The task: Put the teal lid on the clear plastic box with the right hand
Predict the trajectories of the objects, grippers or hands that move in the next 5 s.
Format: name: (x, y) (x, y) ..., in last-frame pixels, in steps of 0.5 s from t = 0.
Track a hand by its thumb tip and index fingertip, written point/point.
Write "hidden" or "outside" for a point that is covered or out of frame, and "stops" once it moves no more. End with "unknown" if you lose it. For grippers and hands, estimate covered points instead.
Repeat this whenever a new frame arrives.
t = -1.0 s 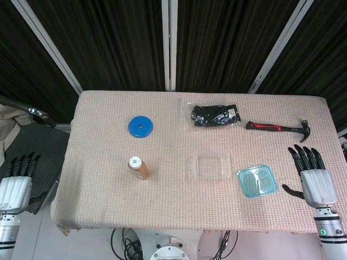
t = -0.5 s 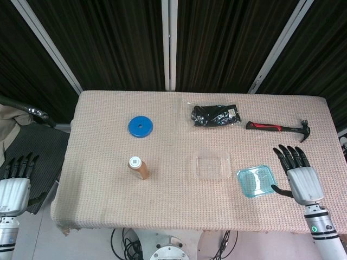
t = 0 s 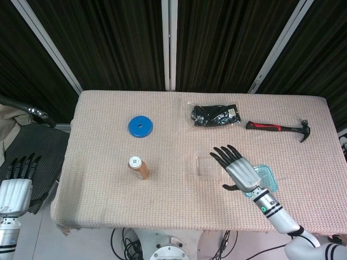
teal lid: (257, 181) (257, 181) (257, 181) (257, 181) (257, 181) (258, 181) (258, 180) (249, 173) (224, 161) (211, 156) (208, 154)
clear plastic box: (212, 165) (211, 158) (210, 157) stops
left robot hand: (48, 193)/(41, 156) (49, 194)/(42, 157) (50, 194)/(43, 157) (53, 194)/(47, 157) (52, 197)/(46, 159) (52, 197)/(46, 159) (53, 197)/(47, 159) (54, 196)/(49, 158) (57, 194)/(52, 157) stops
right robot hand: (222, 185)/(210, 153) (215, 172)/(202, 140) (235, 177)/(223, 143) (260, 197)/(248, 164) (259, 196)/(246, 164) (258, 196)/(246, 165) (258, 195)/(247, 167) (250, 187)/(240, 159) (226, 175)/(215, 146) (213, 170)/(202, 143) (210, 168)/(202, 148)

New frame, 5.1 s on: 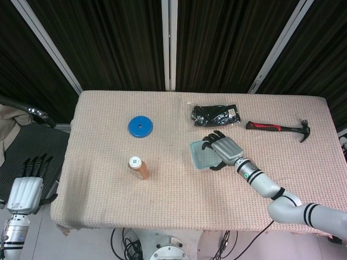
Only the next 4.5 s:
right robot hand: (209, 168)/(203, 149) (213, 162)/(206, 151) (215, 167)/(204, 146) (210, 173)/(193, 142) (207, 176)/(189, 146) (207, 175)/(190, 146) (214, 183)/(196, 153) (218, 190)/(199, 161) (220, 185)/(202, 155) (226, 179)/(211, 147)

